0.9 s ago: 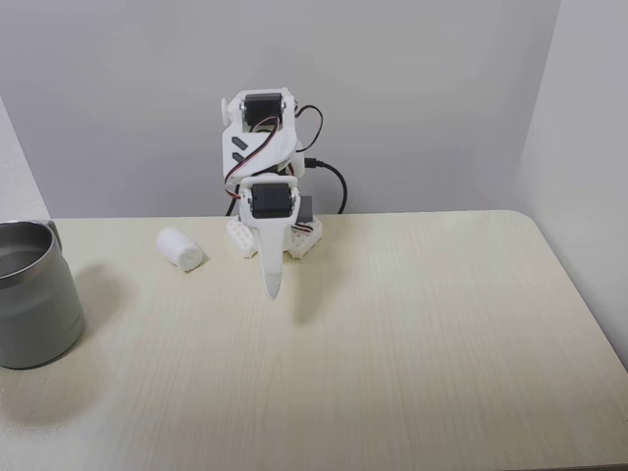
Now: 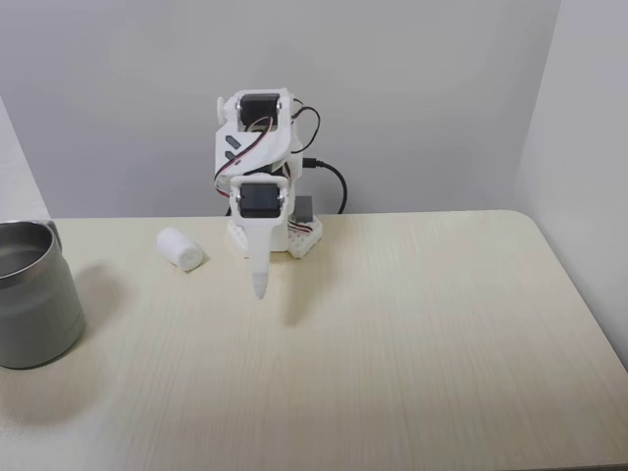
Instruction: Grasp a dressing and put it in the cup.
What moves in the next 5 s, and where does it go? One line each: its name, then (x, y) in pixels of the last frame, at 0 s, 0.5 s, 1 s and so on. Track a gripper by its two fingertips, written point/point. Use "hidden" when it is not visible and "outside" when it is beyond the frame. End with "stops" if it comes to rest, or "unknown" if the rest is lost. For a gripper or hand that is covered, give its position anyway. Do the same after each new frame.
white gauze roll: (181, 249) (181, 249) (181, 249) (181, 249) (181, 249) (182, 248) (184, 245) (180, 230) (147, 191) (103, 184) (52, 199)
white robot gripper: (260, 299)/(260, 293) (234, 245)/(237, 242) (148, 172)/(158, 178) (158, 200)/(168, 194) (168, 227)/(178, 209) (173, 243)/(182, 221) (176, 252)/(183, 231) (173, 241)/(180, 222) (140, 202)/(149, 183) outside outside

